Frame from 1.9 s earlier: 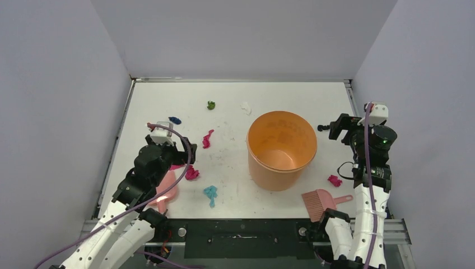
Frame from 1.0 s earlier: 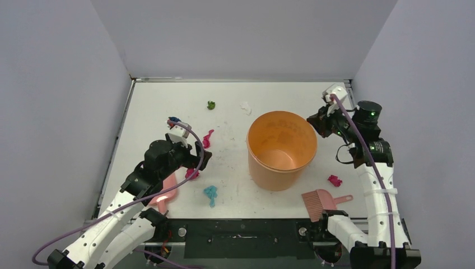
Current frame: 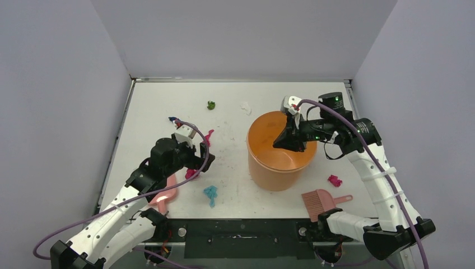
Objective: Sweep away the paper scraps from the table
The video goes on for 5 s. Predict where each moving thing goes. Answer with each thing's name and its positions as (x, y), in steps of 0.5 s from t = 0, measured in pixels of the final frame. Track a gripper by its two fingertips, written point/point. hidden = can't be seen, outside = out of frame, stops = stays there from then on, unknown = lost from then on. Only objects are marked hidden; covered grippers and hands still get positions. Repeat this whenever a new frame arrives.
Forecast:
orange bucket: (282, 150) (282, 150) (281, 146) (282, 133) (282, 116) (279, 104) (278, 102) (280, 101) (288, 92) stops
robot's left gripper: (196, 149)/(214, 156) (196, 150)/(214, 157) (195, 150)/(213, 157) (194, 149)/(212, 156) (194, 149)/(212, 155) (195, 149)/(213, 156) (196, 149)/(214, 157) (195, 150)/(213, 157) (190, 152)/(210, 157) (174, 154)/(193, 151) (169, 180)/(185, 177)
robot's right gripper: (273, 145)/(273, 143) (279, 176)/(279, 174) (279, 177)/(279, 175) (282, 157)/(283, 155) (292, 132)/(293, 130) (295, 116)/(297, 115) (279, 123)/(280, 121) (262, 113)/(264, 111) (283, 103)/(285, 103) (275, 141)/(291, 126) (276, 147)/(292, 132)

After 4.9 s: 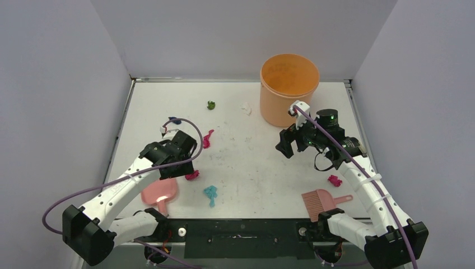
pink dustpan: (160, 192) (160, 192) (169, 186) (177, 181) (212, 169) (250, 159) (263, 156) (266, 155) stops
pink hand brush: (323, 204) (323, 204) (323, 204) (323, 204) (323, 204) (323, 204) (323, 203) (322, 202) (322, 202) (319, 194) (313, 173)
robot's left gripper: (169, 175)/(186, 172) (174, 186)/(186, 184) (178, 186)/(181, 185) (185, 175)/(187, 175) (223, 159)/(224, 159) (264, 158)/(266, 158) (278, 148)/(287, 147) (261, 145)/(271, 145) (243, 145)/(253, 145) (233, 146)/(243, 146) (228, 152)/(238, 153)
robot's right gripper: (276, 147)/(292, 132) (276, 146)/(292, 132) (277, 147)/(292, 132) (277, 147)/(292, 132) (283, 146)/(300, 132) (324, 164)/(339, 146) (343, 198)/(341, 176) (345, 204)/(339, 188) (342, 204)/(337, 191) (343, 197)/(341, 192) (332, 177)/(331, 171)

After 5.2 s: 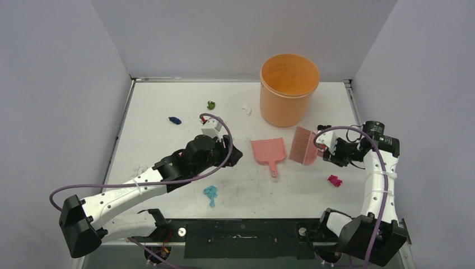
pink hand brush: (308, 147) (296, 115) (285, 113) (277, 119) (269, 133) (261, 167) (264, 177) (269, 175) (267, 163) stops
robot's left gripper: (232, 152)/(242, 153) (263, 147)/(274, 153) (274, 129)/(286, 135) (271, 125)/(273, 126) (261, 137)/(262, 138) (249, 179)/(250, 181) (261, 176)/(262, 178) (234, 154)/(247, 171) (217, 156)/(229, 163) (234, 163)/(241, 167) (247, 169)/(249, 171)
robot's right gripper: (323, 158)/(324, 152) (297, 134)/(300, 130) (277, 140)/(280, 137) (276, 143)/(279, 140) (278, 160)/(284, 139) (280, 167)/(278, 141) (273, 176)/(270, 167) (273, 175)/(272, 173) (271, 164)/(271, 163) stops

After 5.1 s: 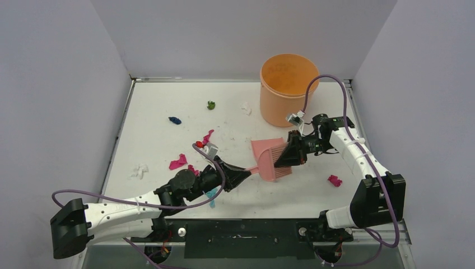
pink dustpan: (269, 154) (269, 154) (269, 154) (269, 154) (269, 154) (267, 154) (267, 153) (267, 152) (267, 151) (276, 136) (294, 113)
pink hand brush: (269, 164) (248, 157) (223, 148) (198, 140) (192, 135) (192, 133) (193, 133) (195, 134) (197, 135) (224, 143) (272, 154)
robot's left gripper: (249, 170)/(250, 171) (236, 161)/(237, 162) (208, 153)/(211, 154) (186, 150)/(188, 151) (183, 143)/(185, 143) (183, 142)/(185, 142) (184, 142)/(187, 143) (184, 143)/(187, 143) (185, 143)/(188, 143) (203, 148)/(206, 149) (259, 158)/(261, 160)
robot's right gripper: (274, 164)/(273, 163) (278, 167)/(277, 157) (274, 157)/(288, 143) (261, 161)/(271, 149) (262, 171)/(271, 154) (272, 176)/(281, 159) (282, 169)/(291, 157) (283, 170)/(288, 163) (286, 168)/(290, 163) (298, 156)/(302, 150) (319, 117)/(326, 112)

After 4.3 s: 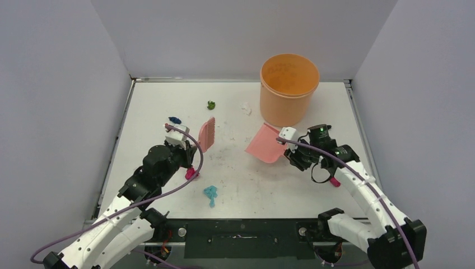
pink dustpan: (269, 146) (287, 122) (304, 99) (320, 80) (322, 80) (329, 81) (335, 79) (339, 79) (340, 79) (336, 81) (326, 96)
pink hand brush: (204, 138) (253, 150) (301, 161) (338, 172) (315, 173) (275, 157) (309, 139) (328, 131) (321, 134) (296, 146) (264, 152)
magenta paper scrap: (335, 181) (335, 181) (335, 181) (335, 181) hidden hidden (270, 164) hidden hidden (270, 164) (267, 164)
black paper scrap: (324, 128) (324, 128) (324, 128) (324, 128) (324, 128) (324, 128) (324, 128) (324, 128) hidden (301, 136) (274, 147)
robot's left gripper: (194, 146)/(196, 146) (229, 150)/(231, 151) (298, 162)/(300, 163) (327, 171)/(329, 171) (301, 173)/(303, 173) (262, 159)/(264, 159) (297, 144)/(298, 144) (318, 136)/(319, 135) (314, 138)/(316, 137) (284, 152)/(285, 150) (250, 163)/(251, 162)
robot's right gripper: (291, 162)/(294, 156) (317, 124)/(323, 118) (324, 113)/(332, 109) (325, 114)/(333, 111) (326, 115)/(334, 112) (331, 116)/(340, 113) (336, 114)/(344, 112) (339, 114)/(348, 112) (339, 114)/(348, 112) (336, 115)/(345, 113) (331, 122)/(339, 120)

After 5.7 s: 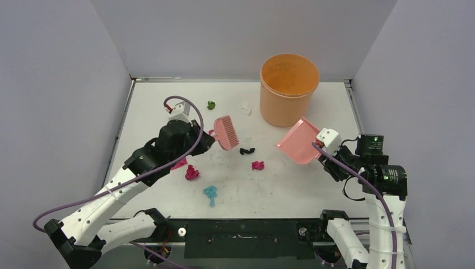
pink dustpan: (301, 143) (297, 171) (288, 173) (275, 174) (271, 170) (268, 171) (257, 182) (251, 193) stops
pink hand brush: (223, 134) (217, 134) (219, 131) (229, 134) (250, 141) (249, 149) (208, 151) (199, 182) (230, 182) (231, 172) (215, 161)
magenta paper scrap: (258, 165) (258, 165) (257, 165) (257, 164) (256, 165) (254, 173) (243, 183) (237, 196) (250, 199) (258, 199) (258, 198)
black paper scrap: (247, 151) (247, 151) (247, 151) (249, 151) (260, 155) (269, 164) (257, 174) (251, 185) stops
light blue paper scrap: (211, 195) (211, 195) (211, 195) (211, 195) (211, 195) (211, 195) (211, 195) (212, 196) (231, 201) (239, 202) (239, 201)
magenta paper scrap: (192, 173) (192, 173) (192, 173) (192, 173) (192, 173) (192, 173) (192, 173) (196, 176) hidden hidden (243, 180)
robot's left gripper: (212, 139)/(214, 139) (211, 135)/(213, 136) (213, 128)/(216, 129) (226, 128)/(228, 129) (246, 140)/(248, 141) (244, 141)/(246, 142) (201, 149)/(203, 150) (197, 177)/(200, 178) (228, 177)/(230, 177) (230, 169)/(232, 170) (202, 162)/(204, 162)
robot's right gripper: (325, 167)/(330, 161) (324, 186)/(327, 179) (308, 183)/(310, 176) (301, 183)/(303, 178) (296, 178)/(298, 173) (292, 179)/(294, 173) (283, 187)/(284, 180) (278, 194)/(278, 188) stops

